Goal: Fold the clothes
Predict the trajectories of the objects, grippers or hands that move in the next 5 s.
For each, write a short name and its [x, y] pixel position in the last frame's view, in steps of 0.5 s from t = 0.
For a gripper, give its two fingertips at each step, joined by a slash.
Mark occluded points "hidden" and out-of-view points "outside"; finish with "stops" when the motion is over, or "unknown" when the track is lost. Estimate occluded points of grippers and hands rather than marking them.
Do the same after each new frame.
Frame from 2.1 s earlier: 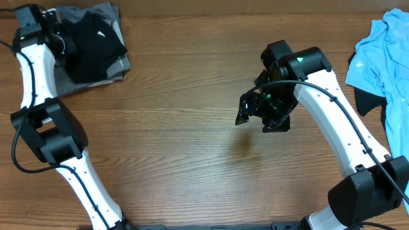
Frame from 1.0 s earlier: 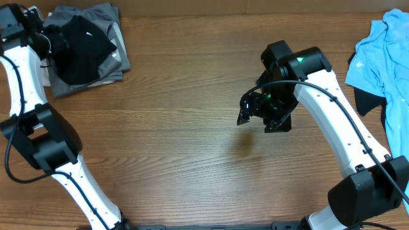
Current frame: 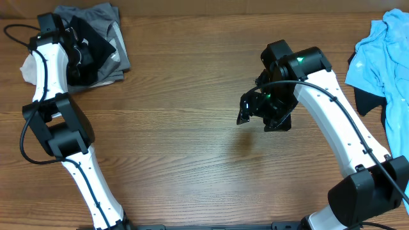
robot's left gripper: [89, 65]/[89, 65] [73, 38]/[73, 38] [45, 38]/[45, 38] [52, 61]/[54, 61] [6, 17]/outside [35, 42]/[66, 20] [71, 127]/[120, 131] [102, 177]/[148, 184] [99, 178]/[144, 182] stops
robot's right gripper: [239, 125]/[266, 130] [239, 124]/[265, 129] [239, 124]/[265, 129] [239, 124]/[266, 130] [242, 121]/[267, 127] [268, 122]/[297, 127] [338, 172]/[365, 182] [342, 140]/[366, 161] [332, 134]/[356, 155] [333, 134]/[357, 156] [331, 126]/[354, 146]

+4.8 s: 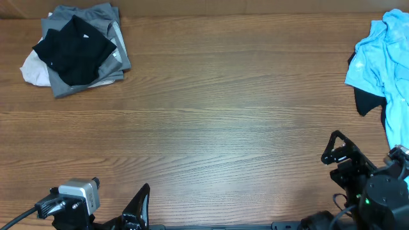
robot's left gripper: [99, 178]/[145, 182] [99, 178]/[144, 182] [99, 178]/[144, 182] [99, 178]/[144, 182] [99, 178]/[144, 182] [101, 181]/[146, 185] [98, 164]/[139, 169] [112, 142]/[143, 141] [108, 135]/[138, 130] [110, 135]/[144, 135] [110, 135]/[144, 135]
robot's right gripper: [334, 134]/[358, 156] [318, 121]/[342, 132] [298, 128]/[328, 129] stops

